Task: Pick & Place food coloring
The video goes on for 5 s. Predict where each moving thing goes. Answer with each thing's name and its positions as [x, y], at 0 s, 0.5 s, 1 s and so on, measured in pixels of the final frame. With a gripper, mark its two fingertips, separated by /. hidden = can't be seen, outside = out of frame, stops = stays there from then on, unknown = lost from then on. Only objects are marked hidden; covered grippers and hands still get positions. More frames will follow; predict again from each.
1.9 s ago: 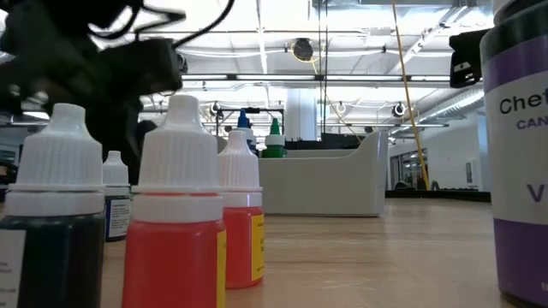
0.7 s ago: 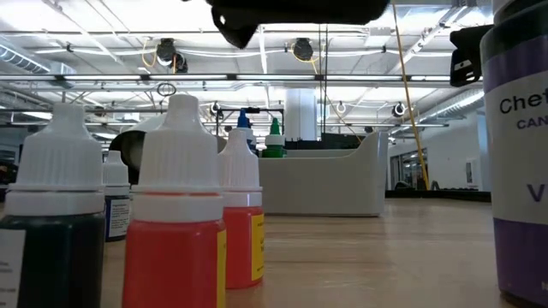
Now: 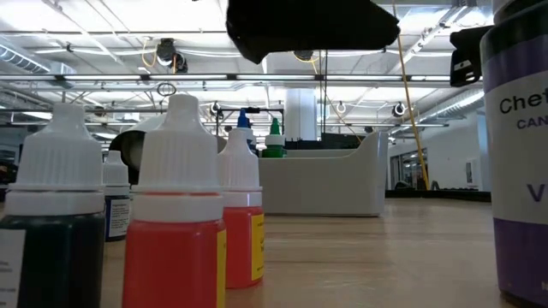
violet food coloring bottle: [533, 135] [533, 135] [533, 135] [533, 135] [527, 131] [453, 84] [346, 25] [305, 22] [299, 44] [292, 66] [300, 78]
robot's left gripper: [411, 24]/outside outside [505, 5]/outside [540, 34]/outside [544, 36]/outside outside outside outside outside [295, 41]/[301, 31] [310, 42]/[327, 36]

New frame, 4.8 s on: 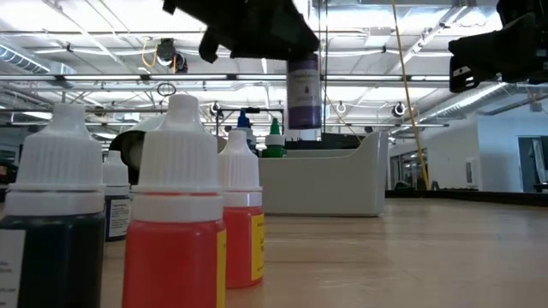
violet food coloring bottle: [303, 76] [295, 80] [290, 90] [286, 112] [276, 123] [274, 141] [273, 157] [272, 161] [275, 161] [274, 160] [270, 161]
robot's left gripper: [305, 53]/[319, 46] [299, 47]/[318, 41] [286, 72]/[304, 68] [287, 96]/[304, 95] [276, 108]/[293, 107] [278, 129]/[294, 131] [272, 135]/[287, 137] [267, 145]/[292, 148] [285, 125]/[320, 129] [297, 25]/[329, 29] outside

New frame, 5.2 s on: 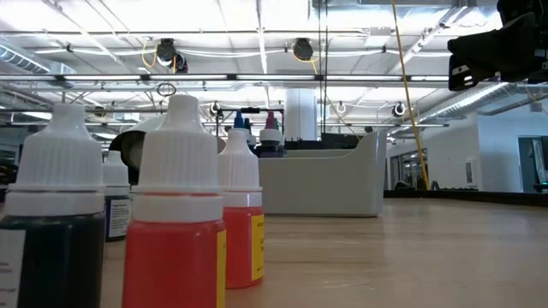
violet food coloring bottle: [270, 161] [270, 161] [270, 161] [270, 161] [280, 161] [290, 161] [292, 161] [292, 161] [290, 161] [288, 161] [285, 162]
white plastic bin: [305, 178] [305, 178] [305, 178] [305, 178] [314, 178] [322, 177] [324, 177] [323, 177] [322, 177] [320, 178] [318, 178]
robot's left gripper: outside [173, 102]/[173, 102] [203, 175]/[203, 175] [211, 179]/[212, 179] [217, 179]/[217, 179] [240, 191]/[240, 191] [241, 190]/[241, 190] [240, 192]/[241, 192] [237, 195]/[238, 195] stops
robot's right gripper: [452, 62]/[452, 62] [445, 104]/[445, 104] [430, 154]/[430, 154] [419, 165]/[419, 165] [410, 172]/[410, 172] [407, 175]/[407, 175] [407, 182]/[407, 182] [405, 188]/[405, 188] [392, 201]/[392, 201] [385, 190]/[385, 190] [382, 198]/[382, 198]

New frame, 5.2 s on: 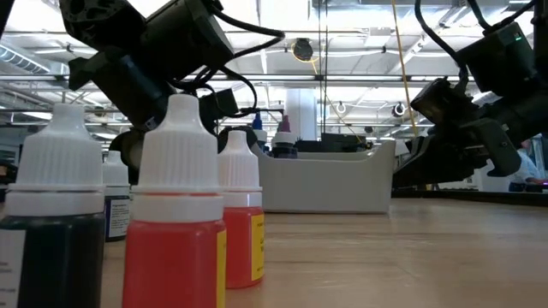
robot's left gripper: [238, 198]/[238, 198] [225, 204]/[228, 205] [203, 190]/[206, 192] [199, 113]/[200, 114] [207, 59]/[208, 60] [217, 59]/[216, 60] [188, 33]/[187, 32] [146, 25]/[145, 25] [133, 9]/[133, 9] [122, 44]/[122, 44] [133, 64]/[133, 63]
robot's right gripper: [382, 197]/[382, 197] [381, 197]/[381, 197] [393, 216]/[393, 216] [414, 219]/[414, 219] [438, 159]/[438, 159] [445, 95]/[445, 95] [496, 66]/[496, 66] [484, 63]/[484, 63] [472, 70]/[472, 70] [471, 60]/[471, 60] [485, 60]/[485, 60]

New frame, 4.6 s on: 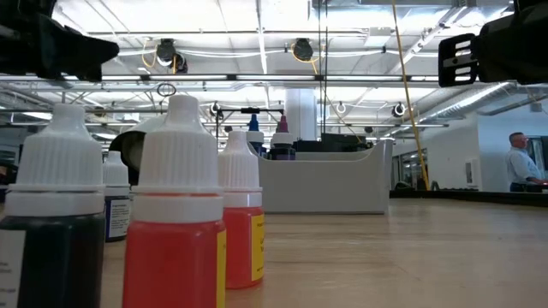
small dark red dropper bottle: hidden hidden hidden hidden hidden hidden hidden hidden hidden [353, 59] [317, 133]
robot's left gripper: [119, 45]/[118, 45] [135, 68]/[135, 67] [136, 60]/[135, 59] [136, 47]/[135, 45] [136, 53]/[135, 52] [136, 60]/[135, 59] [136, 61]/[135, 60] [135, 62]/[135, 61] [135, 63]/[135, 62] [135, 64]/[135, 63] [135, 67]/[135, 67]
robot's right gripper: [471, 60]/[471, 60] [485, 52]/[485, 52] outside outside outside outside outside outside outside [331, 80]/[332, 81] [309, 140]/[311, 140]

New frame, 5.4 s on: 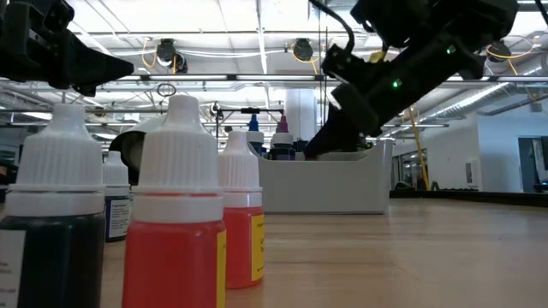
robot's left gripper: [135, 67]/[135, 67] [135, 67]/[135, 67] [135, 67]/[135, 67] [135, 67]/[135, 66] [135, 68]/[135, 67] [135, 69]/[135, 68] [134, 32]/[134, 31] [5, 0]/outside outside outside outside
robot's right gripper: [304, 167]/[306, 166] [304, 184]/[306, 182] [303, 184]/[307, 182] [303, 131]/[305, 130] [374, 67]/[374, 67] [411, 61]/[411, 61] [415, 69]/[415, 69] [416, 66]/[416, 66] stops

